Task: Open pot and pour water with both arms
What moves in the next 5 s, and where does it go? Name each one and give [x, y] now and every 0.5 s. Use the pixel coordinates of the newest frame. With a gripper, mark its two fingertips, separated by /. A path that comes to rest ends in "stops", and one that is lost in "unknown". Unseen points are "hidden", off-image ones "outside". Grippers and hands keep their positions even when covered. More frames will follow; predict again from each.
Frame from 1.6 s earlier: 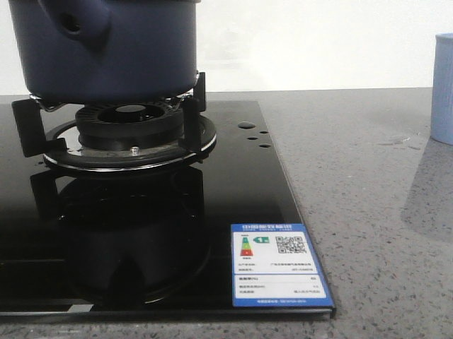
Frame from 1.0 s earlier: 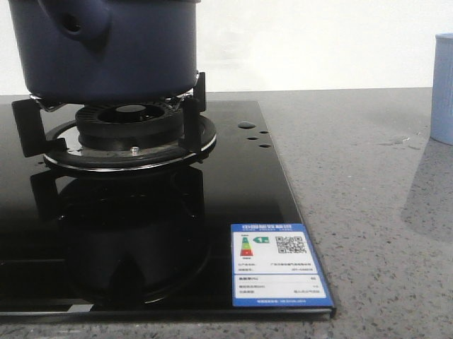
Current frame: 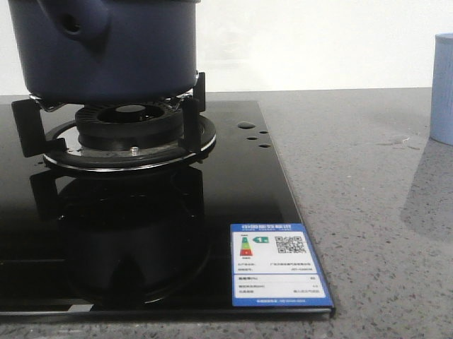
dark blue pot: [106, 49] [106, 49] [106, 49] [106, 49] [104, 49] [103, 48] [110, 47] [118, 47] stops

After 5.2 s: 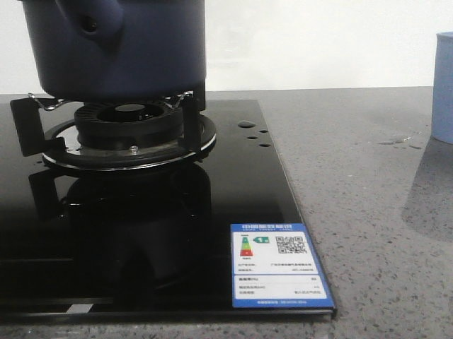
light blue cup: [444, 89] [444, 89] [444, 89] [445, 87] [447, 86] [448, 84] [448, 84] [447, 55] hidden hidden hidden
right black gripper: outside outside outside outside [445, 64]/[452, 62] [441, 65]/[452, 61] [440, 65]/[452, 60] [444, 30]/[452, 28] outside outside outside

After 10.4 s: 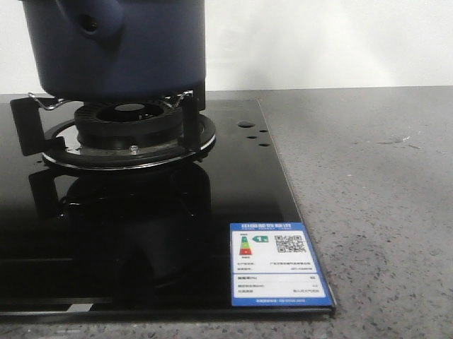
light blue cup: hidden [439, 37] [432, 83] [430, 96] stops
right black gripper: outside outside [412, 56]/[434, 53] [421, 16]/[444, 20] outside outside outside outside outside outside outside

